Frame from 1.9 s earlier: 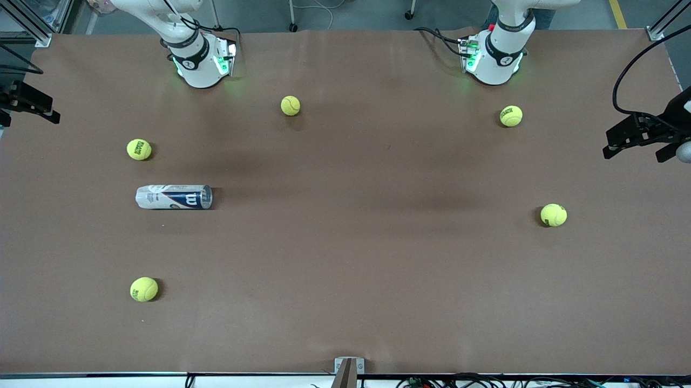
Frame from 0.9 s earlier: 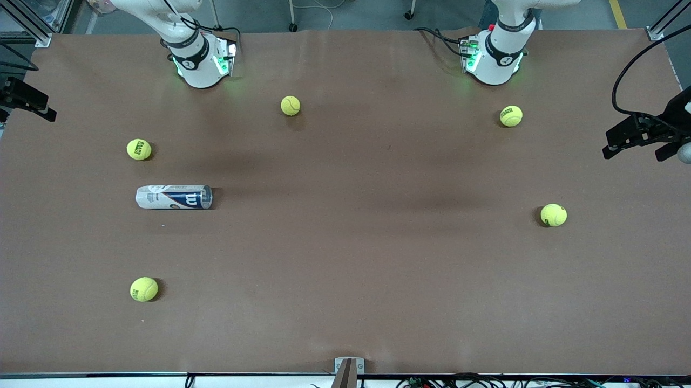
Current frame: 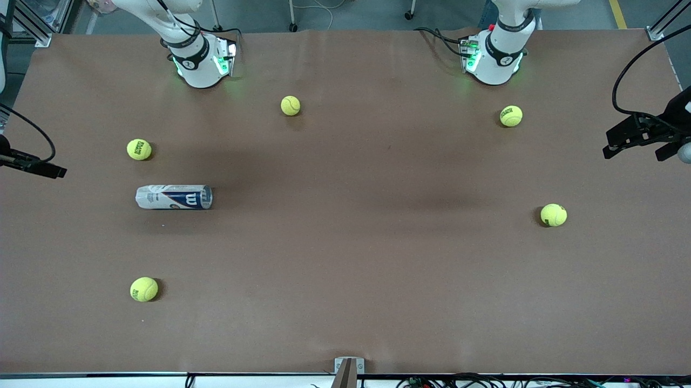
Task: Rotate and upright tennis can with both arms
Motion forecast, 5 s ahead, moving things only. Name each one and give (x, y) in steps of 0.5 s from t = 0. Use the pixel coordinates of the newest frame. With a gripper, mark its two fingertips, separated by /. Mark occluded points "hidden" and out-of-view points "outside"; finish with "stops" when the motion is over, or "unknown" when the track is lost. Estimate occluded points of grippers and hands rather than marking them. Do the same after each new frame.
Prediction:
white and blue tennis can: (174, 197) (174, 197) (174, 197) (174, 197) (174, 197) (174, 199) (174, 201) (189, 198) (235, 197) (292, 197) (348, 197)
robot's left gripper: (607, 155)/(656, 157) (607, 155)/(656, 157) (607, 155)/(656, 156) (607, 155)/(657, 156) (608, 155)/(657, 156) (609, 155)/(658, 156) (609, 155)/(658, 156) (609, 155)/(658, 156) (609, 154)/(658, 156) (606, 154)/(656, 156) (571, 154)/(615, 158)
robot's right gripper: (25, 158)/(61, 173) (55, 156)/(66, 191) (101, 170)/(101, 204) (146, 175)/(143, 205) (158, 180)/(152, 208) (169, 185)/(163, 211) (176, 191)/(171, 216) (190, 189)/(188, 208) (238, 187)/(237, 208) (305, 188)/(304, 209) (355, 191)/(355, 212)

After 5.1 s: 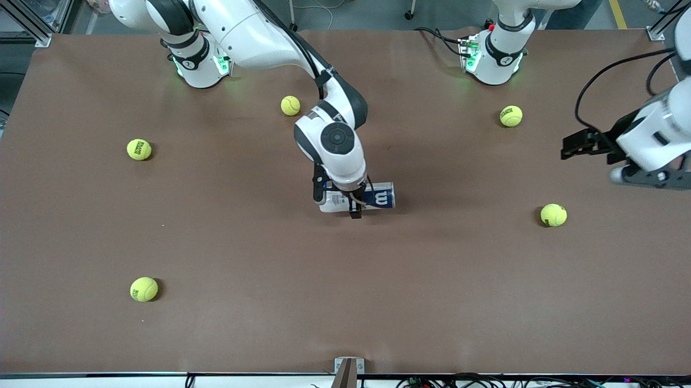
white and blue tennis can: (357, 197) (363, 199) (368, 200) (373, 201) (374, 202) (373, 202) (372, 204) (379, 213) (381, 210) (368, 196) (348, 177)
robot's left gripper: (564, 155)/(607, 159) (504, 172)/(538, 178) (469, 194)/(489, 193) (441, 203)/(451, 201) (412, 208)/(420, 206) (400, 207)/(409, 205) (391, 206)/(394, 206) (394, 216)/(395, 216) (390, 214)/(391, 214) (365, 198)/(367, 197) (341, 178)/(343, 177)
robot's right gripper: (358, 191)/(358, 211) (370, 195)/(372, 214) (372, 193)/(374, 218) (373, 187)/(375, 213) (370, 182)/(373, 210) (299, 193)/(315, 223) (184, 207)/(214, 228) (92, 214)/(130, 222) (49, 213)/(90, 216) (50, 209)/(91, 211) (34, 193)/(77, 196)

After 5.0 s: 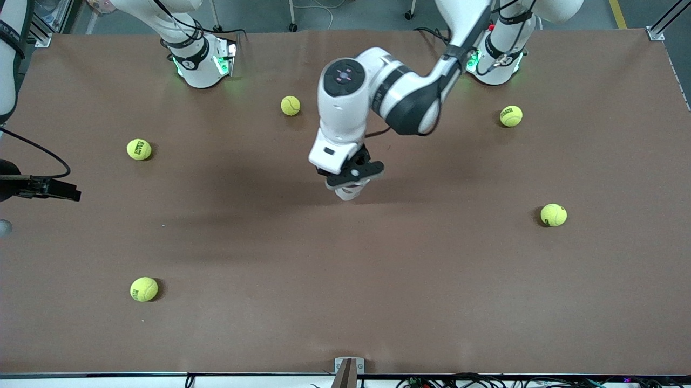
white and blue tennis can: (348, 177) (344, 164) stops
robot's left gripper: (340, 178)/(342, 177) (329, 164)/(331, 164) (321, 165)/(336, 161) (313, 161)/(338, 155) (360, 169)/(400, 161) (480, 198)/(523, 189) (580, 167)/(628, 165) (595, 135)/(642, 136) (604, 147)/(653, 146) (607, 151)/(656, 150) (619, 150)/(668, 148)
robot's right gripper: (34, 193)/(77, 196) (27, 175)/(71, 178) (24, 144)/(68, 147) (20, 124)/(65, 126) (25, 123)/(70, 125) (27, 124)/(72, 125) (28, 124)/(73, 125) (29, 124)/(73, 125) stops

